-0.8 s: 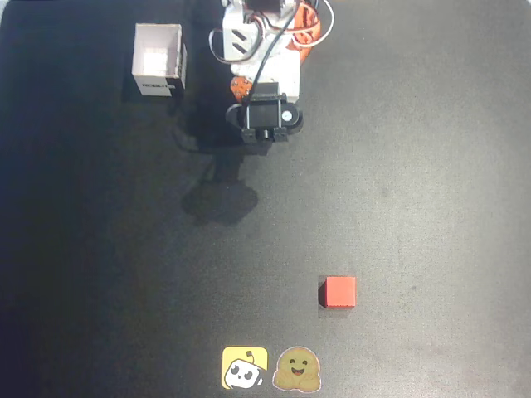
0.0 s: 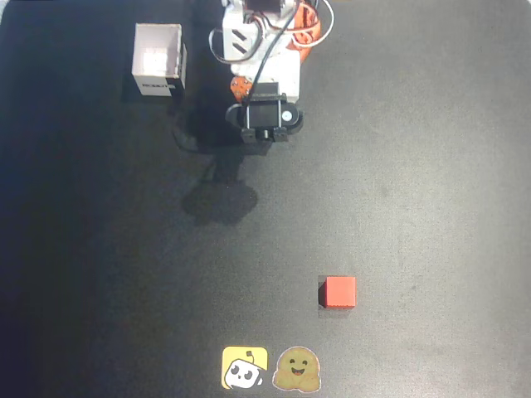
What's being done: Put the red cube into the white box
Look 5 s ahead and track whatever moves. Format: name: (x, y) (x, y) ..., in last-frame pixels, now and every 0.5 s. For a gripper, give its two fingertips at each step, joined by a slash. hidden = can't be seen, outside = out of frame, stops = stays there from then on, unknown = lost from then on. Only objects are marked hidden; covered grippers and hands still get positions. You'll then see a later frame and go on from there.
red cube: (339, 292) (339, 292) (339, 292) (339, 292) (339, 292) (339, 292) (340, 292) (320, 283) (269, 261) (145, 140) (136, 54)
gripper: (270, 135)/(270, 135) (270, 135)/(270, 135) (271, 136)/(271, 136) (287, 150)/(286, 150) (327, 227)/(323, 228) (360, 275)/(325, 278) (361, 291)/(326, 294) (360, 292)/(343, 292) (290, 267)/(275, 259) (159, 157)/(151, 143) (139, 70)/(136, 54)

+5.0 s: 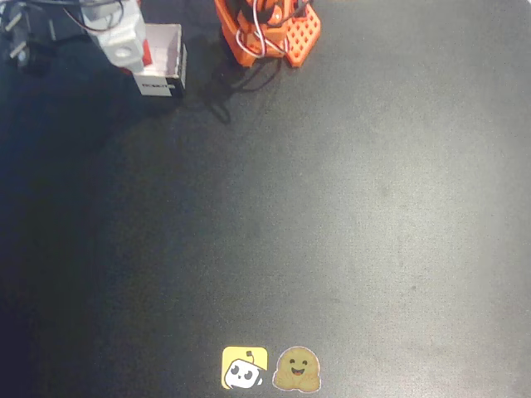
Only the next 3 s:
red cube: (136, 54) (149, 45) (158, 53) (163, 61) hidden hidden (163, 62)
gripper: (139, 70)/(136, 54) (151, 60)/(148, 44) (153, 55)/(147, 28) (152, 51)/(151, 48) (151, 121)/(150, 121) (257, 146)/(257, 146) (267, 158)/(267, 158)

